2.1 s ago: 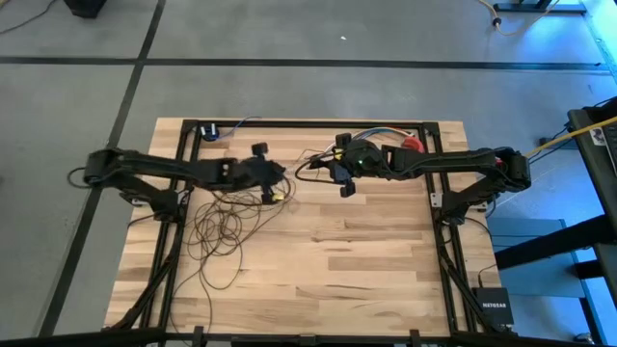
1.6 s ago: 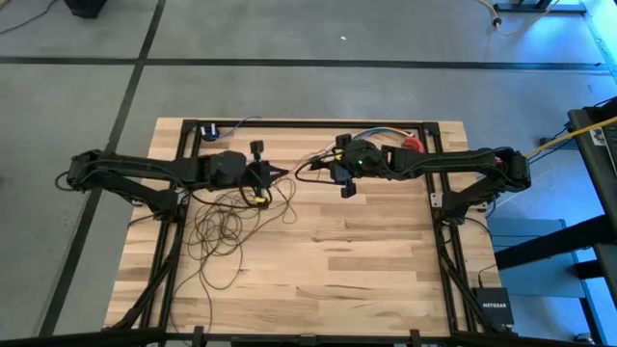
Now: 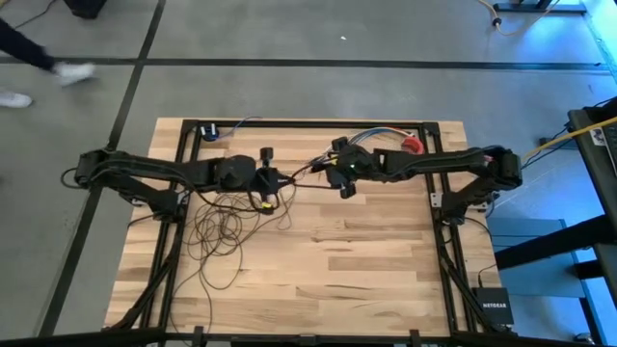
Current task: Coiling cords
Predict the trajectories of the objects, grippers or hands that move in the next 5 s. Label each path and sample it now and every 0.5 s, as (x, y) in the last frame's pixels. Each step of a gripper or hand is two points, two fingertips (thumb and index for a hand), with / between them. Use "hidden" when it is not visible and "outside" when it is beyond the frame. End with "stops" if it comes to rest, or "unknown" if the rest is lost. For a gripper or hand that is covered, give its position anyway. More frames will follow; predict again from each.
black cord winder: (319, 165) (307, 181) (299, 192) (301, 179) (312, 169) (315, 161) (315, 158) (316, 157) (318, 156) (318, 158) (317, 162)
passerby's hand: outside (46, 32)/(40, 38) (179, 19)/(173, 27) (267, 7)/(260, 13) (353, 4)/(346, 9) (409, 9)/(401, 16) outside outside outside outside outside
robot's left gripper: (295, 181)/(295, 181) (308, 169)/(308, 169) (309, 168)/(309, 168) (300, 174)/(300, 174) (291, 175)/(291, 175) (295, 178)/(295, 178) (295, 177)/(295, 185) (289, 171)/(290, 177) (291, 168)/(293, 172) (298, 172)/(299, 177) (290, 186)/(290, 186)
robot's right gripper: (325, 167)/(325, 166) (314, 181)/(314, 181) (305, 193)/(305, 192) (308, 182)/(308, 181) (322, 169)/(322, 169) (323, 160)/(323, 159) stops

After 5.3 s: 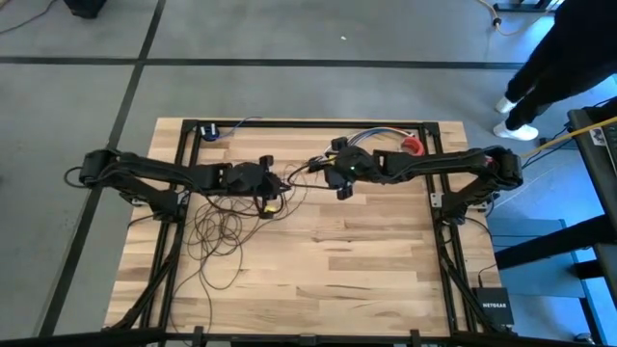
black cord winder: (316, 164) (307, 183) (303, 193) (301, 194) (298, 195) (303, 184) (309, 171) (312, 163) (316, 155) stops
robot's left gripper: (291, 187)/(291, 187) (297, 179)/(297, 179) (309, 174)/(309, 174) (311, 181)/(311, 182) (307, 176)/(307, 177) (299, 181)/(299, 181) (292, 180)/(291, 188) (284, 183)/(285, 191) (314, 181)/(315, 188) (339, 176)/(341, 182) (343, 175)/(344, 179)
robot's right gripper: (322, 167)/(322, 167) (314, 184)/(314, 184) (311, 195)/(310, 194) (308, 194)/(308, 194) (305, 199)/(305, 199) (311, 184)/(311, 183) (318, 168)/(318, 168) (323, 163)/(323, 163) (323, 158)/(323, 157) stops

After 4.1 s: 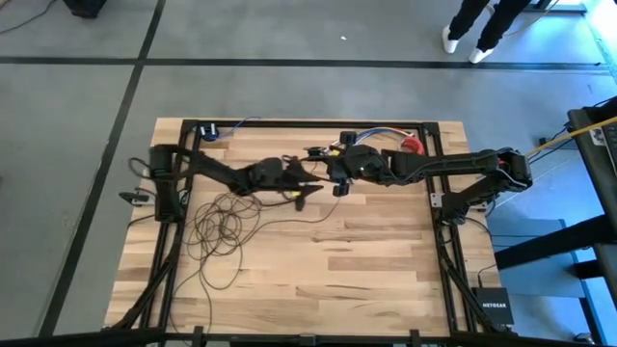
black cord winder: (316, 153) (317, 152) (319, 152) (324, 141) (334, 123) (337, 119) (335, 122) (330, 130) (326, 140) (321, 149) (316, 155)
robot's left gripper: (322, 180)/(323, 186) (342, 175)/(344, 181) (342, 178)/(342, 179) (307, 189)/(307, 189) (282, 196)/(282, 196) (282, 197)/(282, 198) (285, 190)/(287, 198) (295, 162)/(298, 171) (304, 140)/(306, 150) stops
robot's right gripper: (322, 158)/(322, 157) (323, 158)/(323, 158) (323, 158)/(323, 157) (328, 147)/(328, 146) (341, 129)/(341, 128) (345, 123)/(345, 122) (341, 129)/(341, 129) (336, 137)/(336, 136) (332, 147)/(332, 146) (325, 161)/(324, 161) (323, 159)/(323, 158)

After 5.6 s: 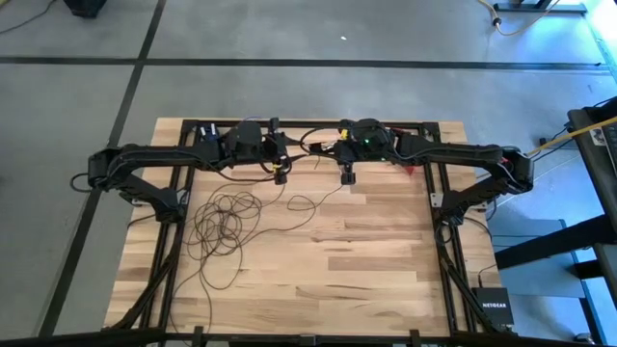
black cord winder: (316, 148) (316, 148) (314, 154) (314, 153) (314, 152) (315, 147) (315, 138) (315, 128) stops
robot's left gripper: (304, 145)/(306, 155) (305, 145)/(306, 155) (305, 145)/(306, 154) (307, 151)/(307, 152) (307, 152)/(307, 152) (306, 151)/(306, 151) (306, 151)/(306, 151) (308, 141)/(308, 141) (306, 121)/(306, 121) stops
robot's right gripper: (323, 154)/(323, 154) (323, 155)/(323, 154) (322, 160)/(322, 160) (321, 159)/(321, 159) (321, 161)/(321, 157) (327, 151)/(327, 145) (330, 151)/(330, 139) (345, 148)/(348, 136) (350, 155)/(354, 144) (334, 155)/(339, 145) (331, 161)/(335, 150)

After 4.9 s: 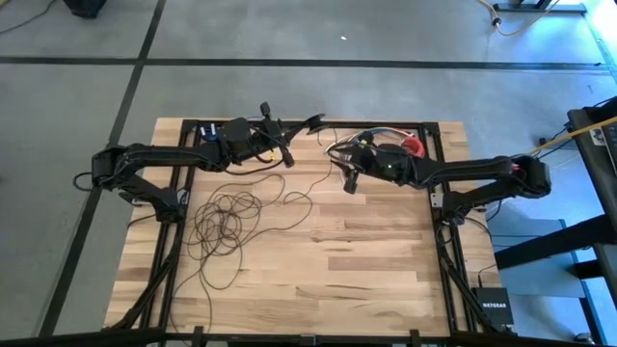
black cord winder: (315, 123) (315, 124) (317, 126) (319, 128) (321, 133) (325, 136) (327, 137) (328, 142) (327, 153) (327, 164) (326, 168)
robot's left gripper: (306, 125)/(306, 125) (306, 125)/(306, 125) (306, 125)/(306, 125) (308, 127)/(308, 127) (313, 138)/(313, 138) (315, 135)/(315, 135) (316, 136)/(316, 136) (316, 137)/(316, 137) (318, 163)/(318, 163) stops
robot's right gripper: (331, 160)/(335, 150) (329, 167)/(332, 157) (329, 160)/(332, 152) (333, 148)/(333, 148) (330, 146)/(330, 145) (318, 151)/(319, 151) (317, 157)/(319, 152) (338, 169)/(341, 160) (350, 160)/(353, 149) (333, 165)/(335, 154) (332, 163)/(332, 161)

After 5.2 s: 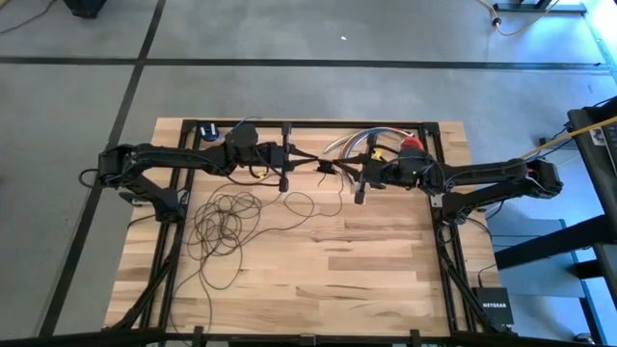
black cord winder: (326, 167) (342, 132) (348, 108) (342, 112) (340, 115) (341, 114) (341, 115) (335, 122) (331, 129) stops
robot's left gripper: (318, 161)/(318, 161) (310, 129)/(313, 139) (324, 143)/(327, 153) (341, 150)/(345, 160) (341, 149)/(344, 158) (340, 152)/(343, 162) (338, 147)/(342, 157) (339, 150)/(339, 150) (332, 140)/(332, 140) (316, 124)/(316, 124) (312, 120)/(312, 120)
robot's right gripper: (332, 162)/(332, 160) (351, 130)/(351, 130) (357, 108)/(357, 107) (351, 110)/(351, 110) (348, 113)/(349, 113) (349, 113)/(350, 112) (349, 113)/(349, 113) (343, 121)/(343, 120) (339, 127)/(340, 127) stops

